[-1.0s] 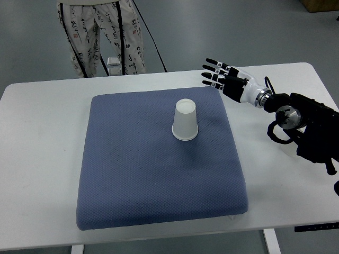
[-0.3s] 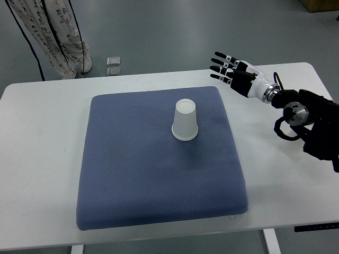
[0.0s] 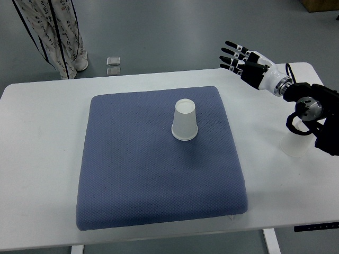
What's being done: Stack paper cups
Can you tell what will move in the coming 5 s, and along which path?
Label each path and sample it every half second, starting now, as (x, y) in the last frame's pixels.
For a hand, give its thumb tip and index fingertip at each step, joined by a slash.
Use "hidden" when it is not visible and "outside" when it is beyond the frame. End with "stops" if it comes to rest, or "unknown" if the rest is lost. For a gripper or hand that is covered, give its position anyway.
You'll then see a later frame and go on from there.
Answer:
white paper cup: (299, 139) (299, 139) (299, 139) (299, 139) (299, 138) (298, 136) (298, 134) (280, 111) (238, 92) (206, 88) (197, 93)
black and white robot hand: (221, 58)/(226, 43) (242, 95)/(231, 65) (286, 122)/(261, 95) (306, 139)/(279, 114) (309, 144)/(285, 120) (309, 141)/(287, 121) (309, 138)/(290, 123) (293, 114)/(272, 100) (252, 93)/(229, 81) (220, 89)/(196, 77) (210, 94)/(187, 83)

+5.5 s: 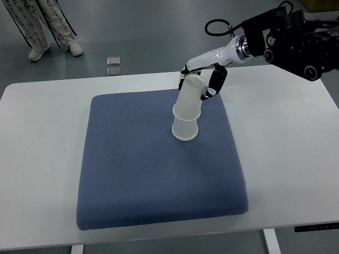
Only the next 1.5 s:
white paper cup: (189, 98) (185, 117) stops
black and white robot hand: (201, 98)/(179, 88) (204, 108)/(171, 88) (199, 71)/(183, 36) (210, 52)/(219, 35)

